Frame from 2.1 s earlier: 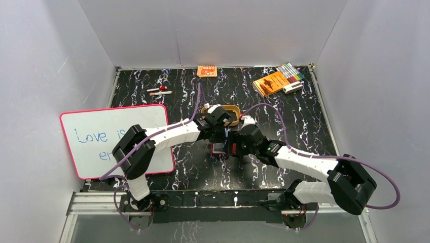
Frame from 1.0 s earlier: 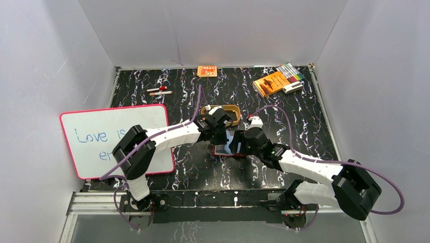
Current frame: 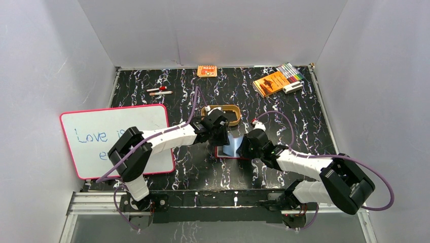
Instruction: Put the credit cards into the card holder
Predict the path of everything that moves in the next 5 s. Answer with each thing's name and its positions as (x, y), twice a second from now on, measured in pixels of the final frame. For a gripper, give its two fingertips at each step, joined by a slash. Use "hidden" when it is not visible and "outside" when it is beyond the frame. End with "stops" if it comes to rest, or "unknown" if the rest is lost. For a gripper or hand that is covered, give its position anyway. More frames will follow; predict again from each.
robot's left gripper: (223, 144)/(229, 143) (228, 144)/(233, 143) (228, 143)/(233, 143) (229, 143)/(233, 143) (229, 143)/(233, 143) (228, 144)/(230, 144) (232, 141)/(234, 140) (233, 140)/(235, 139) (223, 144)/(231, 142) stops
robot's right gripper: (237, 151)/(240, 151) (232, 151)/(243, 152) (231, 150)/(245, 151) (233, 149)/(246, 152) (242, 152)/(245, 153) (246, 153)/(246, 153) stops

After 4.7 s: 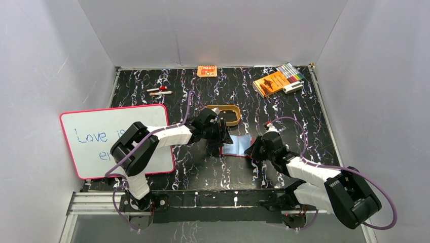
red card holder with clear sleeves: (236, 146) (237, 146) (237, 146) (238, 146) (242, 146) (245, 147) (245, 147) (246, 148) (243, 147) (235, 149) (228, 152)
robot's left gripper: (224, 145)/(233, 142) (225, 145)/(234, 143) (230, 145)/(238, 142) (234, 143)/(241, 140) (238, 142)/(245, 140) (242, 141)/(249, 138) (248, 139)/(255, 137) (251, 139)/(258, 137) (246, 141)/(254, 138) (227, 140)/(236, 138) (215, 148)/(223, 146)
robot's right gripper: (246, 152)/(246, 152) (246, 152)/(246, 152) (245, 151)/(245, 151) (241, 150)/(247, 152) (239, 146)/(253, 151) (242, 149)/(255, 153) (241, 149)/(255, 153) (242, 149)/(256, 153) (252, 155)/(252, 155) (243, 154)/(243, 154) (231, 159)/(231, 159)

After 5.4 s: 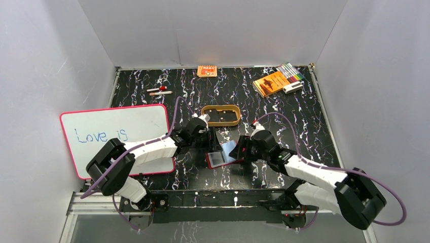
robot's left gripper: (214, 151)/(222, 149) (210, 151)/(216, 150) (211, 149)/(217, 149) (211, 146)/(218, 145) (211, 144)/(220, 143) (213, 148)/(219, 147) (214, 148)/(220, 147) (213, 148)/(220, 147) (210, 148)/(219, 147) (210, 144)/(220, 143) (208, 143)/(220, 140)
robot's right gripper: (230, 154)/(239, 155) (235, 155)/(239, 155) (235, 158)/(239, 158) (234, 157)/(239, 158) (231, 155)/(235, 156) (230, 156)/(232, 156) (227, 155)/(231, 156) (226, 154)/(230, 155) (225, 152)/(228, 152) (222, 152)/(230, 152) (220, 154)/(228, 154)

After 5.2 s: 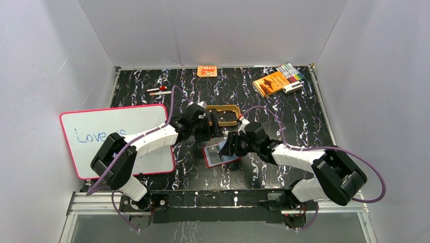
robot's left gripper: (210, 139)/(224, 135) (216, 140)/(229, 135) (216, 142)/(228, 138) (218, 141)/(226, 139) (220, 142)/(221, 141) (219, 144)/(220, 143) (219, 143)/(220, 143) (219, 143)/(220, 143) (214, 144)/(220, 142) (212, 140)/(218, 138) (214, 152)/(217, 151)
robot's right gripper: (219, 152)/(227, 152) (219, 152)/(226, 151) (218, 152)/(226, 151) (217, 153)/(225, 152) (218, 153)/(225, 152) (223, 153)/(232, 153) (219, 153)/(229, 151) (222, 154)/(230, 153) (227, 154)/(229, 154) (228, 153)/(228, 153) (234, 158)/(235, 158)

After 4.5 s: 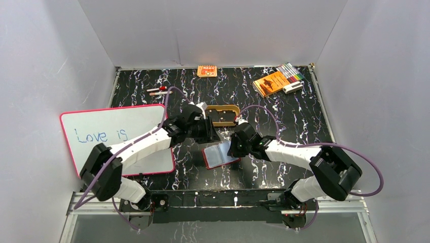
robot's left gripper: (214, 141)/(220, 140) (214, 151)/(217, 151) (211, 142)/(214, 141) (205, 144)/(209, 144) (202, 143)/(206, 142) (189, 137)/(199, 136) (186, 136)/(197, 135) stops
robot's right gripper: (229, 154)/(229, 154) (232, 157)/(236, 158) (228, 150)/(231, 150) (219, 157)/(221, 157) (212, 157)/(220, 157) (220, 108)/(230, 109) (213, 112)/(222, 113) (212, 112)/(220, 113) (214, 115)/(217, 115) (215, 114)/(216, 114) (217, 113)/(218, 113)

